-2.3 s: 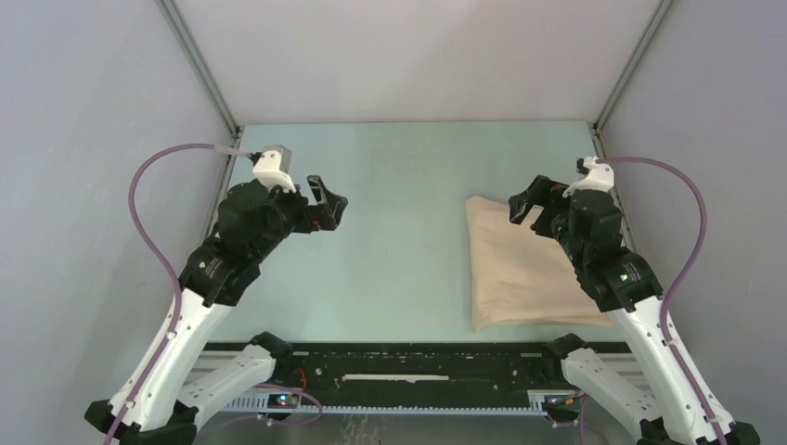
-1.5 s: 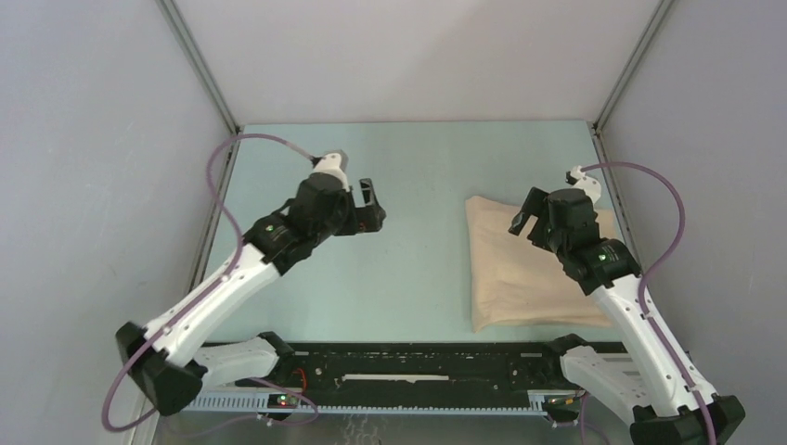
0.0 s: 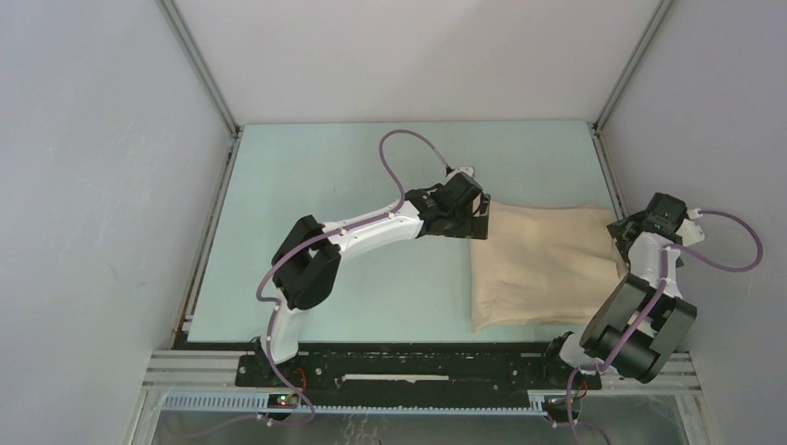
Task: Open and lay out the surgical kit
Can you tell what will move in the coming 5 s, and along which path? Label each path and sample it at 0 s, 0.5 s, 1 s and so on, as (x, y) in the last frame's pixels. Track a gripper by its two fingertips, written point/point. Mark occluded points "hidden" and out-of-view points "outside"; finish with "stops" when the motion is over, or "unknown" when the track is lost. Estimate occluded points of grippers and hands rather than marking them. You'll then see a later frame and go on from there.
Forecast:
beige cloth kit wrap: (545, 264) (545, 264) (545, 264) (537, 261) (501, 243) (465, 225) (428, 205) (417, 193) (412, 186) stops
robot's left gripper: (452, 231)/(485, 233) (461, 238)/(489, 241) (471, 239)/(487, 240) (471, 242)/(487, 242) (469, 234)/(474, 233) (411, 209)/(418, 209) (359, 186)/(366, 186) (350, 163)/(356, 162) (337, 156)/(361, 153) (321, 137)/(351, 131) (347, 169)/(377, 165)
robot's right gripper: (617, 239)/(632, 270) (614, 239)/(625, 270) (612, 239)/(624, 270) (611, 237)/(622, 268) (600, 232)/(613, 262) (530, 210)/(547, 236) (473, 173)/(491, 194) (460, 148)/(477, 168) (466, 155)/(488, 173) (455, 178)/(475, 189) (454, 199)/(467, 206)

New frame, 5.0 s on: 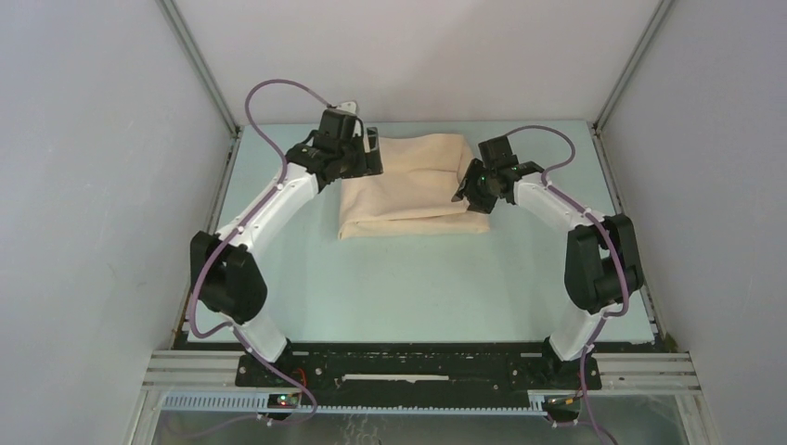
beige cloth kit wrap: (412, 186) (412, 186) (412, 186) (412, 186) (412, 185) (412, 184) (405, 182) (369, 188) (358, 190) (352, 191) (350, 191)
robot's left gripper: (350, 169)/(379, 166) (371, 172)/(402, 174) (400, 174)/(429, 185) (419, 184)/(443, 198) (423, 190)/(441, 201) (423, 179)/(423, 179) (339, 150)/(339, 150) (228, 192)/(228, 192) (218, 220)/(234, 206) (226, 197)/(253, 175) (266, 218)/(296, 198)
robot's right gripper: (454, 200)/(467, 208) (451, 203)/(463, 210) (453, 205)/(453, 205) (442, 184)/(442, 184) (439, 179)/(439, 179) (430, 162)/(448, 176) (456, 160)/(479, 177) (462, 162)/(486, 177) (456, 169)/(481, 181) (413, 181)/(440, 186) (357, 183)/(385, 182)

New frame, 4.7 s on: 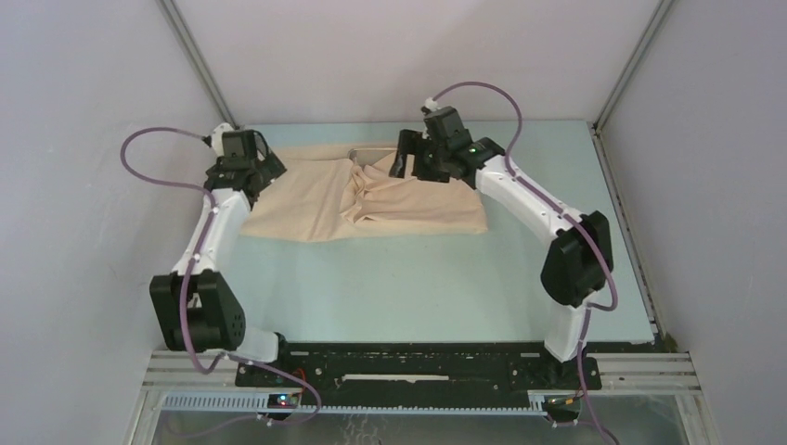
beige cloth kit wrap: (350, 191) (350, 191) (350, 191) (350, 191) (350, 191) (350, 191) (354, 189) (372, 187) (402, 187) (416, 188) (420, 189)
robot's left gripper: (244, 191)/(272, 170) (262, 223)/(292, 203) (260, 245)/(291, 226) (261, 246)/(292, 228) (261, 246)/(292, 228) (261, 246)/(292, 228) (265, 245)/(296, 228) stops
robot's right gripper: (393, 174)/(421, 177) (348, 188)/(376, 186) (336, 210)/(366, 203) (336, 216)/(361, 206) (346, 209)/(351, 207) (362, 197)/(362, 197) (467, 139)/(467, 139) (559, 140)/(559, 140) (616, 167)/(616, 167) (634, 196)/(634, 196) (638, 207)/(638, 207)

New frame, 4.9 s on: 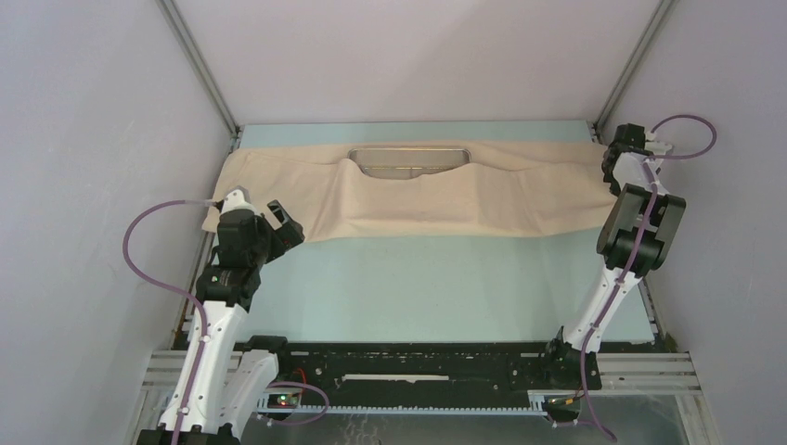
robot's left gripper: (267, 243)/(298, 226) (269, 243)/(300, 226) (273, 240)/(303, 222) (261, 213)/(288, 192) (229, 217)/(246, 196) (214, 230)/(227, 212) (211, 231)/(222, 215) (216, 224)/(216, 223) (214, 230)/(214, 230) (209, 234)/(209, 234) (206, 238)/(211, 231)
robot's right gripper: (639, 206)/(639, 206) (634, 201)/(648, 209) (614, 189)/(639, 208) (530, 170)/(557, 188) (476, 164)/(505, 177) (458, 170)/(488, 180) (455, 171)/(485, 180) (452, 171)/(481, 181) (447, 174)/(477, 183) (448, 176)/(477, 184) (460, 177)/(489, 186)

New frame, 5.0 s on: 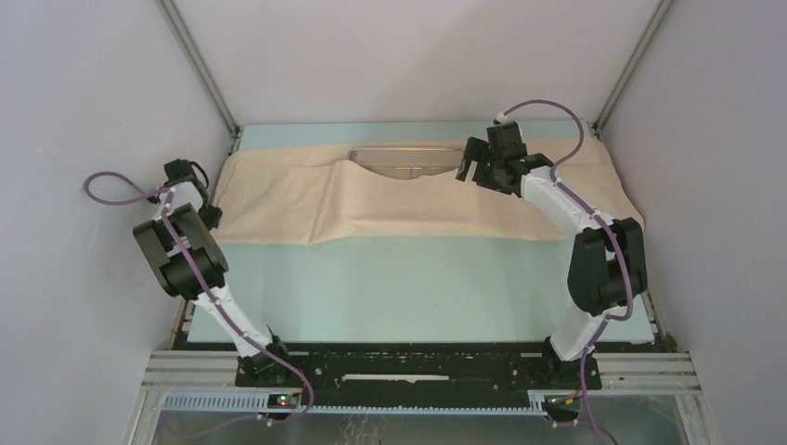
robot's left gripper: (205, 240)/(212, 229) (207, 223)/(223, 201) (271, 170)/(296, 155) (318, 156)/(343, 149) (326, 170)/(349, 164) (336, 169)/(350, 165) (347, 163)/(347, 163) stops
robot's right gripper: (461, 176)/(490, 185) (468, 166)/(492, 171) (468, 167)/(487, 171) (470, 170)/(477, 171) (469, 169)/(479, 171) (467, 162)/(484, 163) (466, 169)/(479, 170) (468, 168)/(477, 169) (466, 168)/(477, 169) stops

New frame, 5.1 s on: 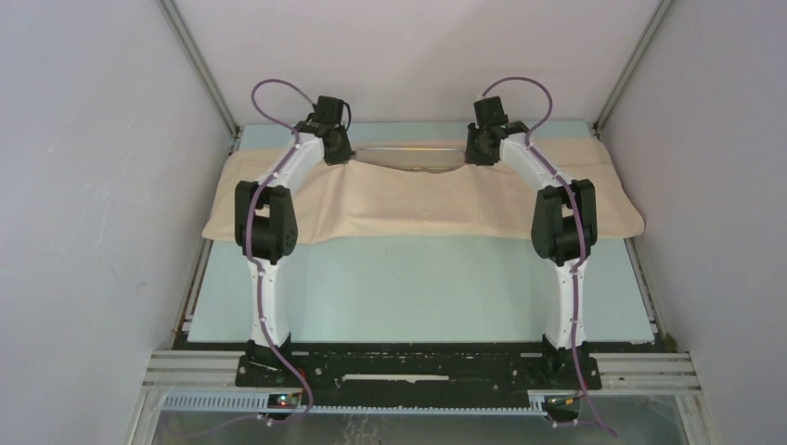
beige cloth kit wrap: (424, 191) (424, 191) (424, 191) (424, 191) (424, 191) (424, 191) (424, 191) (424, 191) (424, 192) (424, 198) (422, 215)
robot's left gripper: (346, 160)/(346, 160) (346, 160)/(346, 160) (346, 160)/(346, 160) (346, 160)/(346, 160) (346, 160)/(346, 160) (346, 160)/(346, 160) (346, 160)/(346, 160) (346, 160)/(346, 160) (340, 169)/(340, 169) (338, 228)/(338, 228) (329, 297)/(329, 297)
robot's right gripper: (469, 162)/(476, 163) (470, 163)/(475, 164) (471, 165)/(474, 166) (471, 163)/(474, 163) (471, 163)/(475, 163) (472, 163)/(474, 163) (473, 164)/(473, 164) (474, 163)/(474, 163) (477, 169)/(477, 169) (480, 224)/(480, 224) (487, 296)/(487, 296)

